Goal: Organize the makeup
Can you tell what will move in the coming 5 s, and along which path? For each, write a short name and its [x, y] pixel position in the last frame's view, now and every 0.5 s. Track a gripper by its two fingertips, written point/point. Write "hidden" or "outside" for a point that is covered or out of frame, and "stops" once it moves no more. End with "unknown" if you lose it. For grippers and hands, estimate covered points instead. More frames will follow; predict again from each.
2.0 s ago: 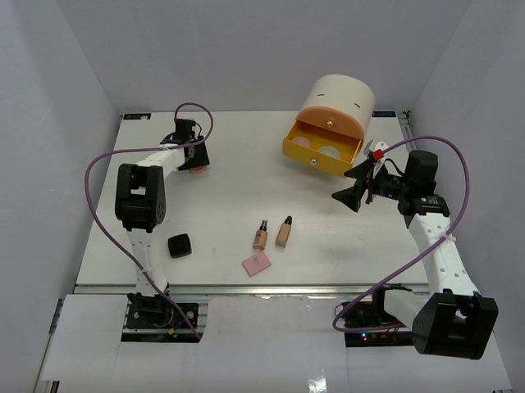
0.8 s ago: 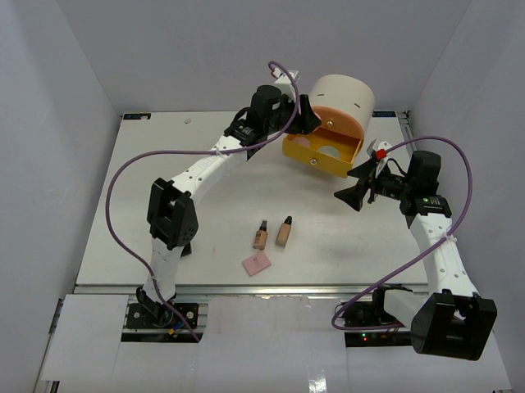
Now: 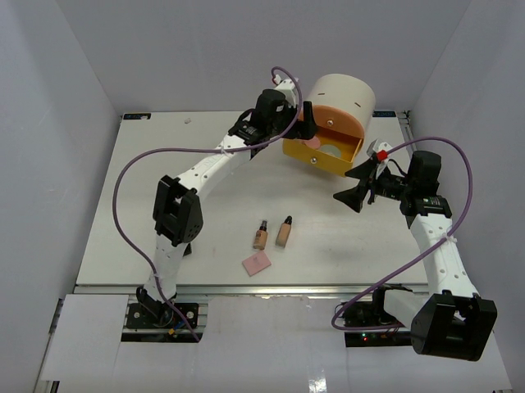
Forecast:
black square compact: [180, 246] [180, 246] [180, 246] [180, 246] [179, 245] [191, 246] [268, 191] [331, 150] hidden [343, 141] [343, 141]
robot's left gripper: [294, 126]/[317, 129] [198, 158]/[226, 160] [129, 197]/[157, 190] [113, 209]/[139, 198] [113, 209]/[139, 198] [113, 209]/[139, 198] [125, 205]/[152, 198] [156, 196]/[184, 196] [162, 196]/[190, 198] [210, 205]/[233, 209] [233, 238]/[257, 242]
robot's right gripper: [333, 194]/[344, 173] [270, 239]/[269, 213] [194, 255]/[189, 230] [182, 258]/[177, 235] [183, 256]/[178, 232] [187, 254]/[184, 235] [249, 188]/[253, 167] [323, 153]/[339, 139] [330, 151]/[352, 135] [308, 201]/[315, 178] [311, 208]/[318, 186]

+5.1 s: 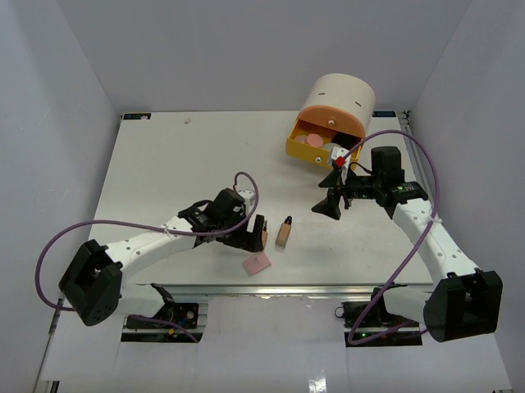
pink rectangular palette: [257, 264] [257, 264] [257, 264] [259, 262] [287, 216] [322, 129] [322, 138] hidden [323, 137] [322, 134] hidden
robot's left gripper: [239, 242]/[262, 249] [244, 250]/[266, 264] [247, 258]/[264, 271] [250, 264]/[263, 274] [269, 206]/[284, 215] [311, 131]/[324, 141] [316, 114]/[327, 127] [309, 121]/[325, 140] [297, 119]/[318, 136] [230, 171]/[237, 174] [229, 173]/[237, 176]
robot's right gripper: [311, 208]/[318, 186] [312, 208]/[319, 186] [313, 208]/[320, 186] [314, 207]/[321, 186] [326, 198]/[338, 177] [329, 197]/[341, 176] [331, 196]/[344, 176] [332, 196]/[344, 177] [330, 203]/[341, 180] [314, 193]/[315, 188] [327, 173]/[329, 168]

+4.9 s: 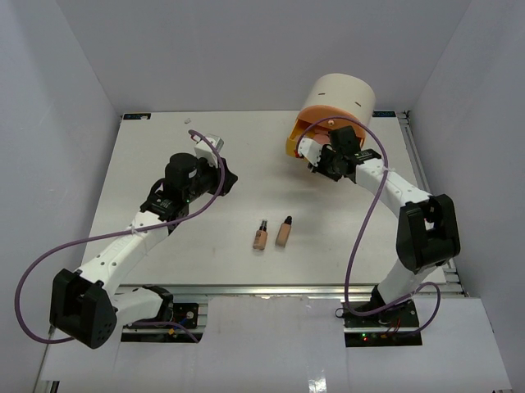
yellow drawer: [325, 145] [333, 135] [335, 131] stops
robot's left gripper: [230, 174]/[237, 177] [228, 172]/[237, 175] [230, 172]/[243, 178] [250, 178]/[263, 186] [313, 164]/[324, 161] [324, 155]/[331, 151] [325, 147]/[330, 143] [323, 150]/[329, 145] [326, 150]/[331, 146] [328, 149]/[331, 146] [326, 159]/[328, 158]
robot's right gripper: [325, 173]/[326, 169] [327, 163]/[337, 145] [329, 155]/[342, 133] [326, 165]/[343, 144] [351, 177]/[363, 169] [353, 173]/[366, 164] [358, 172]/[371, 163] stops

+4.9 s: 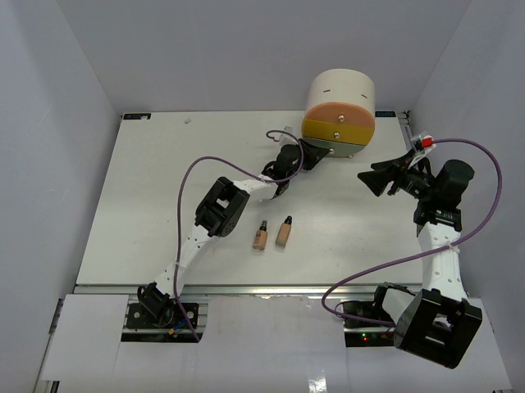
yellow drawer: [338, 133] [338, 133] [338, 133] [338, 133] [337, 134] [333, 138] [329, 142] stops
grey-green drawer: [334, 147] [334, 147] [334, 147] [334, 147] [333, 149] [328, 156] [323, 162] [321, 166] stops
cream cylindrical drawer organizer: [340, 113] [340, 113] [340, 113] [340, 113] [339, 114] [336, 118] [334, 123] stops
robot's left gripper: [327, 153]/[328, 152] [322, 172]/[330, 166] [331, 150]/[338, 143] [328, 152]/[335, 145] [328, 153]/[335, 147] [329, 153]/[332, 150] [318, 170]/[321, 167] [312, 184]/[317, 180] [301, 179]/[314, 174] [242, 160]/[259, 162] [198, 175]/[224, 182]
robot's right gripper: [359, 173]/[371, 164] [359, 173]/[372, 164] [360, 172]/[373, 164] [360, 172]/[373, 164] [360, 172]/[373, 165] [360, 172]/[373, 164] [359, 174]/[373, 166] [349, 179]/[363, 171] [334, 188]/[346, 172] [296, 245]/[291, 217] [293, 246]/[273, 227]

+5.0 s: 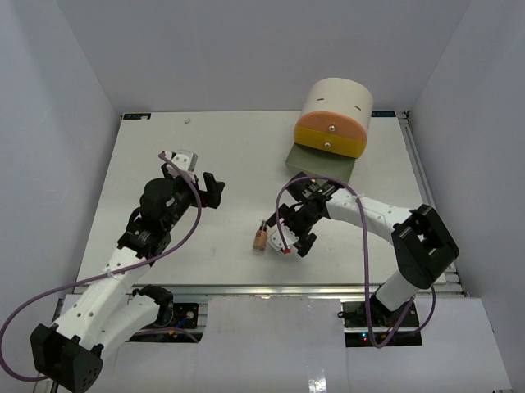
beige foundation bottle with black cap: [284, 232] hidden hidden hidden hidden [318, 164] stops
tan foundation pump bottle with label: [261, 236] [261, 236] [261, 236] [261, 236] [261, 236] [261, 236] [261, 236] [263, 234] hidden [307, 151] [310, 159]
robot's left gripper: [197, 175]/[224, 182] [191, 174]/[218, 181] [193, 175]/[220, 182] [203, 178]/[228, 187] [221, 188]/[242, 200] [239, 207]/[251, 212] [255, 230]/[273, 236] [257, 234]/[268, 238] [285, 193]/[295, 199] [293, 146]/[304, 143] [298, 150]/[309, 144]
robot's right gripper: [293, 246]/[273, 227] [291, 244]/[277, 233] [292, 238]/[285, 231] [318, 174]/[320, 165] [330, 172]/[336, 156] [322, 181]/[334, 158] [320, 207]/[331, 185] [322, 205]/[334, 183] [329, 201]/[341, 178] [336, 196]/[351, 175] [338, 196]/[352, 176]

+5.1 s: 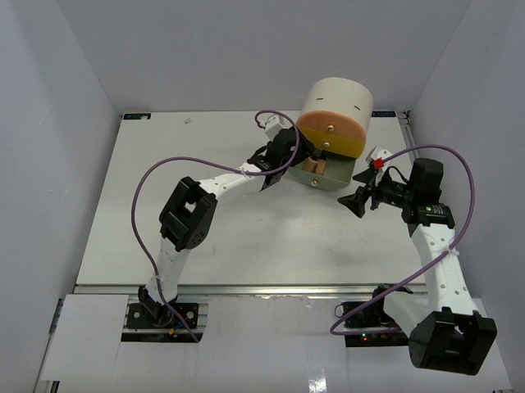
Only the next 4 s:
grey-green drawer: [321, 167] [321, 167] [321, 167] [321, 166] [322, 163] [326, 156] stops
robot's left gripper: [297, 152]/[312, 144] [294, 149]/[311, 145] [233, 164]/[252, 171] [222, 169]/[242, 178] [222, 169]/[242, 178] [222, 169]/[242, 178] [222, 169]/[242, 178] [225, 170]/[249, 182] [227, 174]/[249, 189]
robot's right gripper: [338, 198]/[352, 177] [336, 203]/[350, 181] [312, 203]/[314, 198] [315, 204]/[316, 199] [319, 193]/[325, 179] [319, 182]/[328, 161] [320, 179]/[330, 157] [331, 172]/[350, 152] [343, 200]/[367, 188]

